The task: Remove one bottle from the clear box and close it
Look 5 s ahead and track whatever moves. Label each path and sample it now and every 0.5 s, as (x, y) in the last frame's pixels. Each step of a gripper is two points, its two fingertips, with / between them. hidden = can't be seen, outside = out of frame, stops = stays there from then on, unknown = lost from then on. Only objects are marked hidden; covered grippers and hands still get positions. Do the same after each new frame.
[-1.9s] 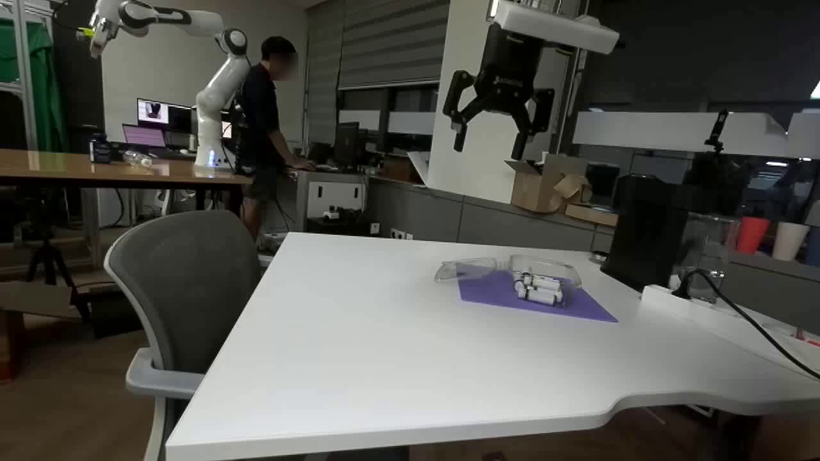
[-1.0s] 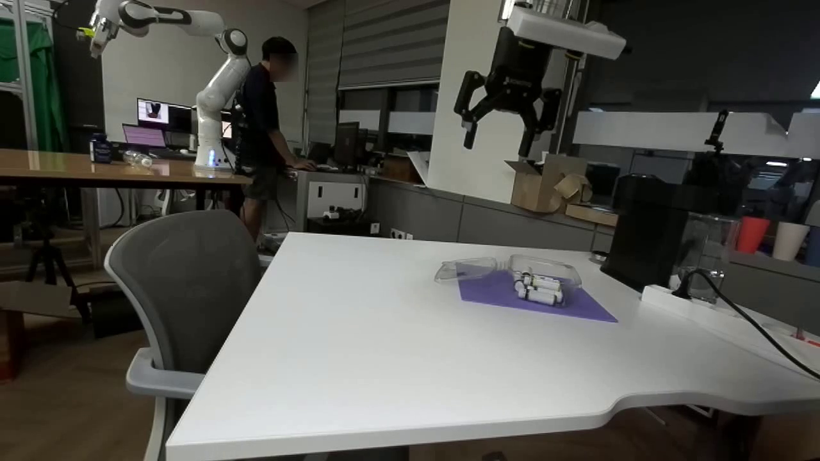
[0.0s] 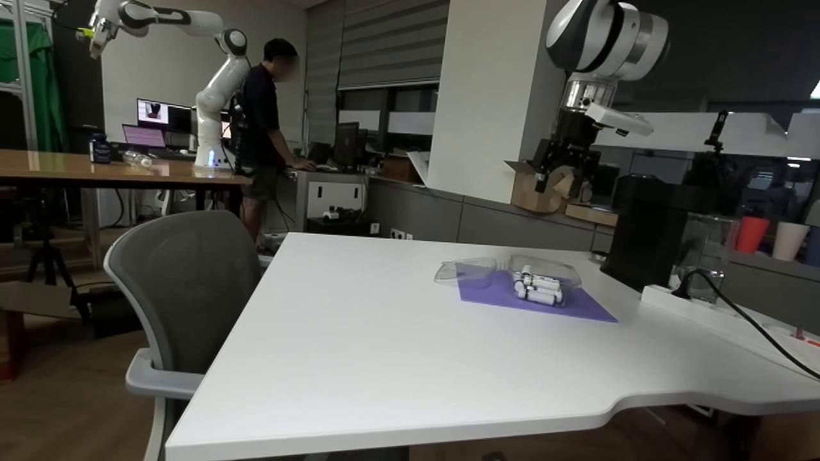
gripper: (571, 196)/(541, 192) (576, 202)/(549, 201) (583, 230)/(571, 236) (578, 234)/(572, 242) (576, 238)/(570, 246) (563, 262)/(559, 274) (550, 268)/(550, 283) (549, 269)/(551, 284) (543, 271)/(544, 284) (540, 279)/(540, 284) (536, 272)/(534, 275)

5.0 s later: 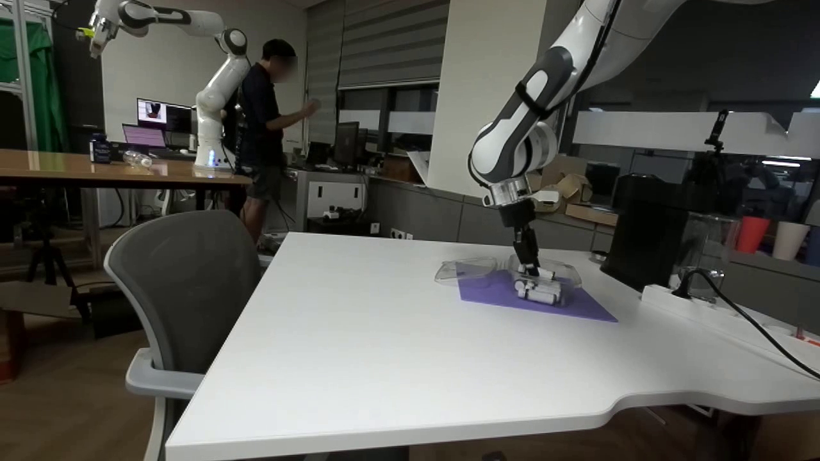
small white bottle: (537, 271) (518, 224) (489, 207) (471, 210) (452, 208) (413, 205) (383, 209) (375, 216) (370, 220) (366, 226) (361, 237)
gripper: (536, 272)/(534, 275) (520, 225)/(518, 228) (490, 205)/(485, 207) (464, 210)/(458, 213) (461, 207)/(456, 210) (414, 204)/(407, 207) (381, 209)/(374, 211) (380, 212)/(373, 215) (374, 222)/(367, 225) (370, 226)/(363, 228) (365, 238)/(357, 239)

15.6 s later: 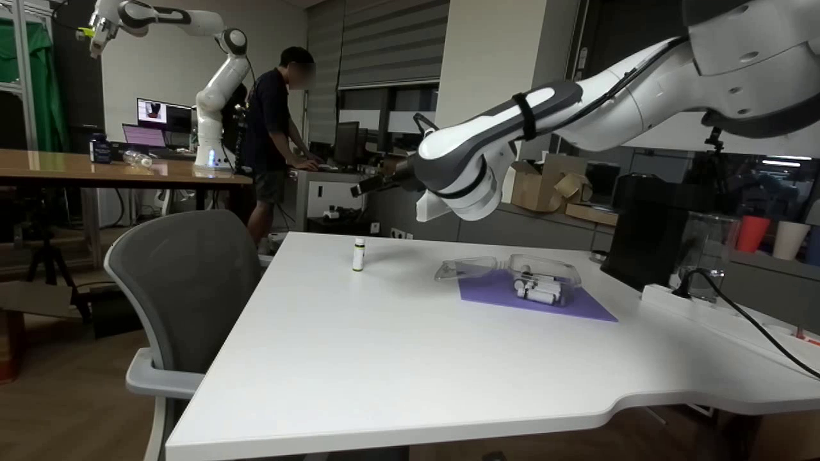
gripper: (378, 190)/(356, 194) (407, 164)/(384, 165) (424, 135)/(404, 133) (420, 121)/(400, 117) (426, 129)/(406, 127) (445, 168)/(430, 172) (458, 208)/(451, 217) (476, 228)/(473, 242) (476, 245)/(476, 263) (475, 253)/(477, 276) (471, 254)/(472, 279)

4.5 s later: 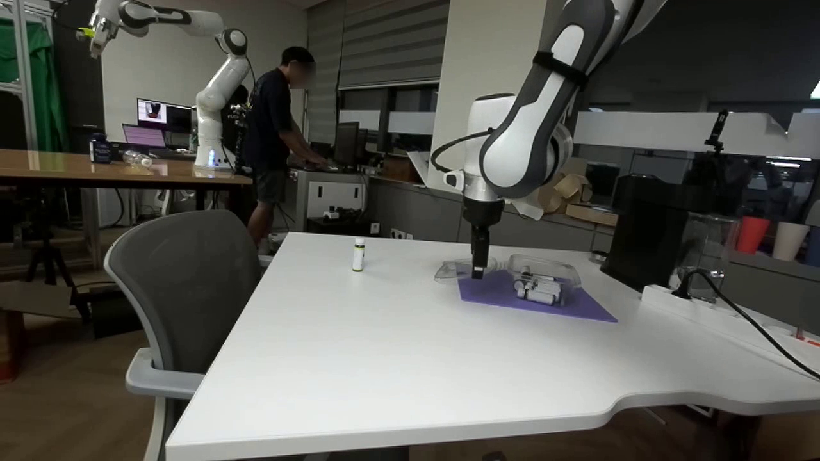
clear plastic box lid: (466, 269) (466, 269) (466, 269) (466, 269) (466, 269) (466, 269) (466, 268) (465, 267) (466, 260) (473, 249) (484, 238)
gripper: (475, 253)/(477, 275) (472, 253)/(472, 279) (468, 258)/(468, 284) (468, 263)/(469, 289) (464, 266)/(467, 293) (460, 257)/(464, 285) (458, 257)/(463, 286) (449, 245)/(455, 275) (445, 233)/(450, 265) (456, 222)/(462, 254) (473, 201)/(480, 234)

